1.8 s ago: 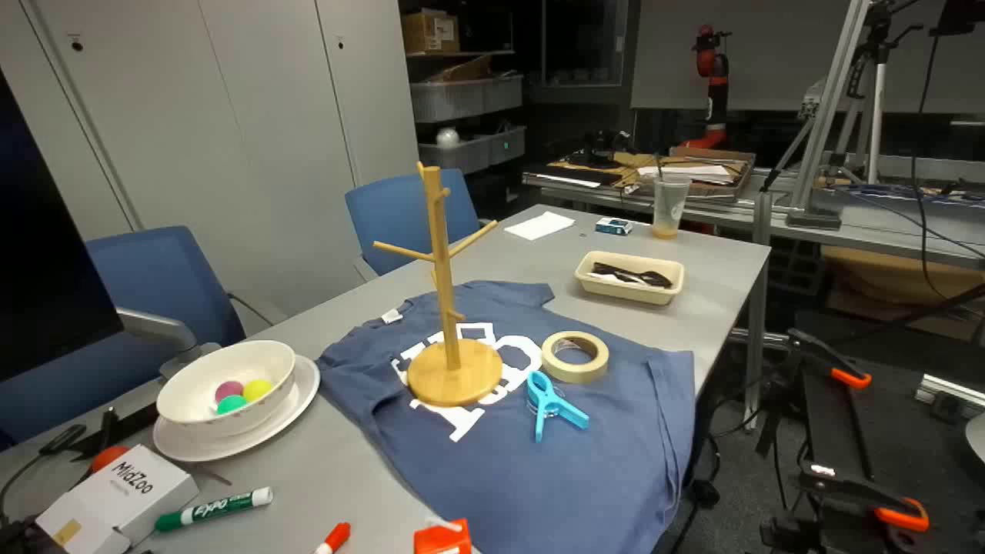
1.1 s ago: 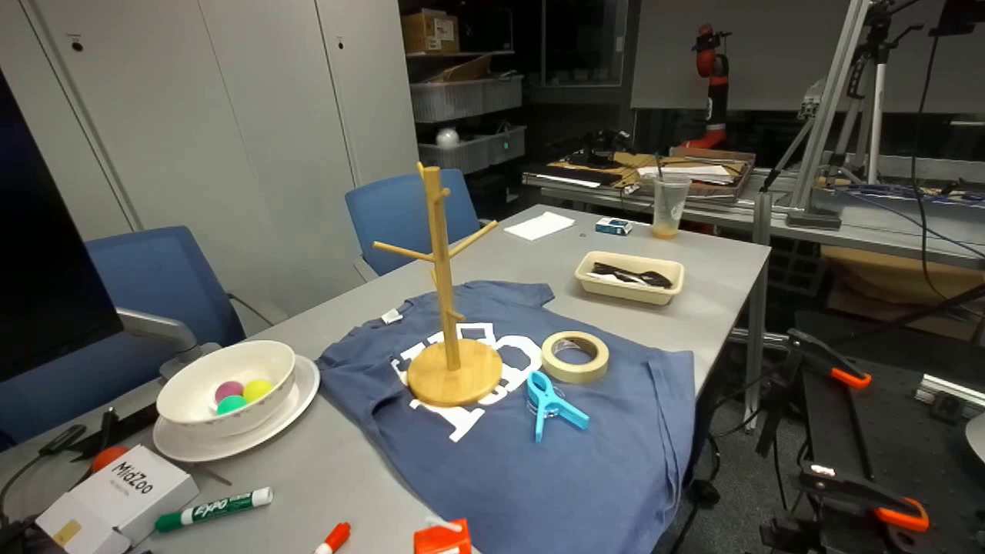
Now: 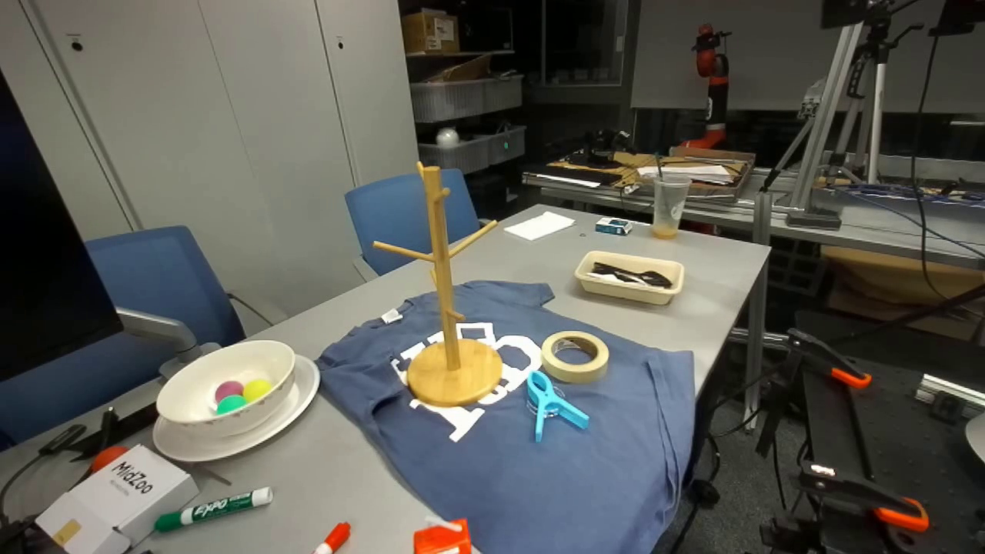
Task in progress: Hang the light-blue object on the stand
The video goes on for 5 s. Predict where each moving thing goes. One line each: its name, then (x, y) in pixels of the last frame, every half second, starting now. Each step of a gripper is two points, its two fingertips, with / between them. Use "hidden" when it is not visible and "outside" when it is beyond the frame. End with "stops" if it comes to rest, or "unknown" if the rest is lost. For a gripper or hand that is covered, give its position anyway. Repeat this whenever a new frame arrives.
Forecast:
gripper: (837, 24)/outside (707, 150)/(698, 160) (654, 232)/(624, 260) (650, 242)/(617, 273) (640, 265)/(607, 297) (607, 304)/(568, 334) (579, 318)/(533, 341) (573, 345)/(526, 367) (574, 368)/(526, 390) (577, 377)/(529, 400) (582, 378)/(535, 401)

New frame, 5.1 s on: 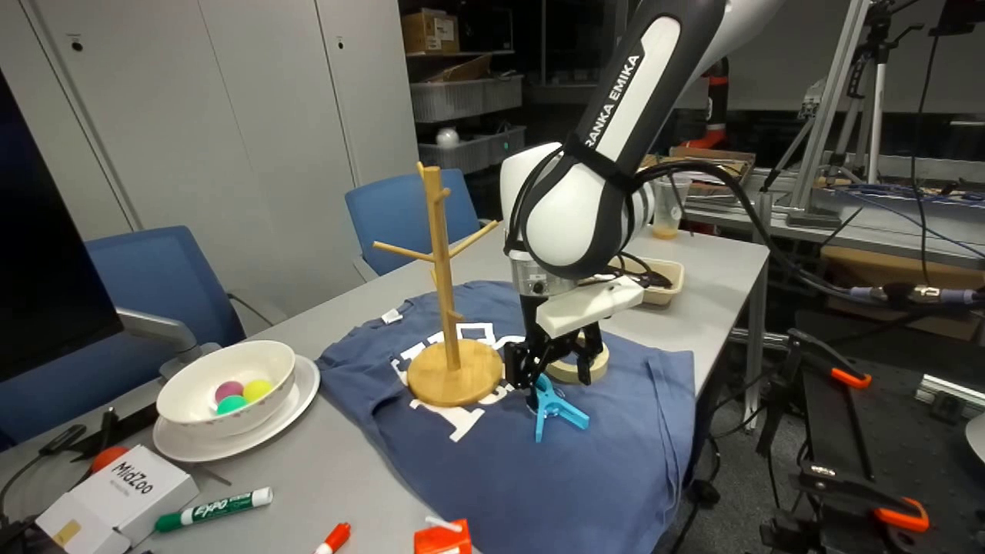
light-blue spring clamp: (551, 405) (551, 405) (551, 405) (553, 406) (563, 414) (564, 406) (565, 399) (541, 378) (518, 357) (499, 344) (490, 345)
gripper: (583, 380)/(536, 403) (575, 384)/(528, 404) (572, 394)/(529, 413) (565, 399)/(535, 413) (579, 411)/(548, 428) (594, 414)/(564, 435) (573, 389)/(543, 413) (547, 352)/(516, 374) (532, 335)/(500, 357) (514, 335)/(480, 359) (502, 333)/(469, 357)

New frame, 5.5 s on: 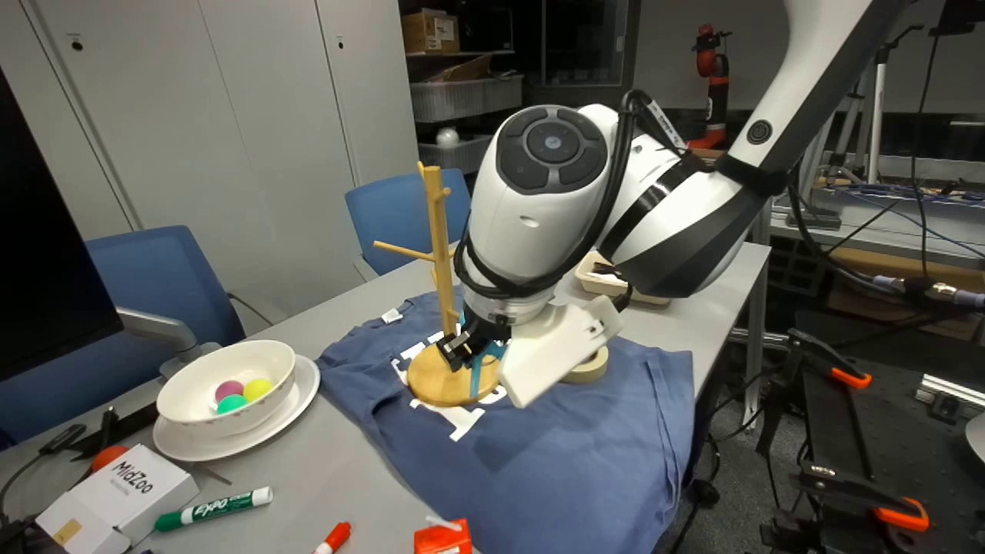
light-blue spring clamp: (480, 346) (475, 346) (473, 341) (467, 340) (460, 339) stops
gripper: (498, 338)/(466, 361) (492, 340)/(459, 362) (492, 336)/(460, 358) (489, 337)/(457, 358) (501, 339)/(452, 371) (520, 359)/(474, 396) (556, 334)/(512, 375) (581, 291)/(536, 332) (599, 262)/(548, 306) (616, 248)/(561, 293) (617, 246)/(562, 292)

